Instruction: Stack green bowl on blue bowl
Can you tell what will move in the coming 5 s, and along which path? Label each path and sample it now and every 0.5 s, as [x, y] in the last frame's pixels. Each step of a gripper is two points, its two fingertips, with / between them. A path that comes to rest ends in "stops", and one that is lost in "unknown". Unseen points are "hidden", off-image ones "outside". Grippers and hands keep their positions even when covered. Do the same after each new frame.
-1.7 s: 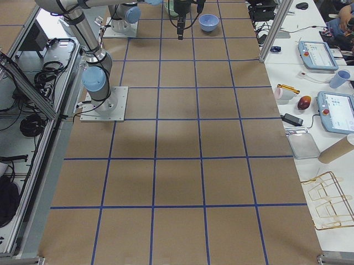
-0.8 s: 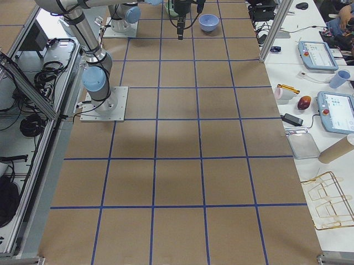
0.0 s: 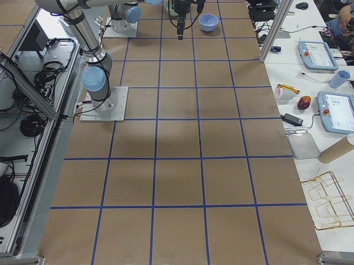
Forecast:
green bowl: [175, 9] [175, 9] [175, 9] [175, 8] [175, 7] [175, 6] hidden hidden hidden hidden [208, 11]
right gripper: [174, 9]/[174, 3] [174, 8]/[174, 4] [174, 7]/[174, 4] [174, 5]/[174, 4] [174, 4]/[174, 3] [174, 3]/[174, 2] outside outside outside outside [207, 6]/[206, 4]

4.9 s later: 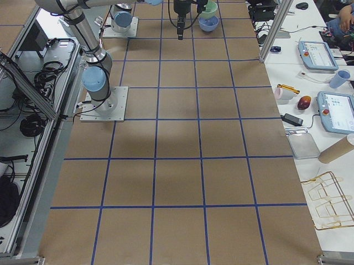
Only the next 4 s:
green bowl: [207, 10] [208, 13] [208, 17] [209, 20] stops
right gripper: [206, 5]/[206, 3] [207, 8]/[207, 5] [208, 10]/[207, 7] [208, 13]/[208, 9] outside outside outside outside outside

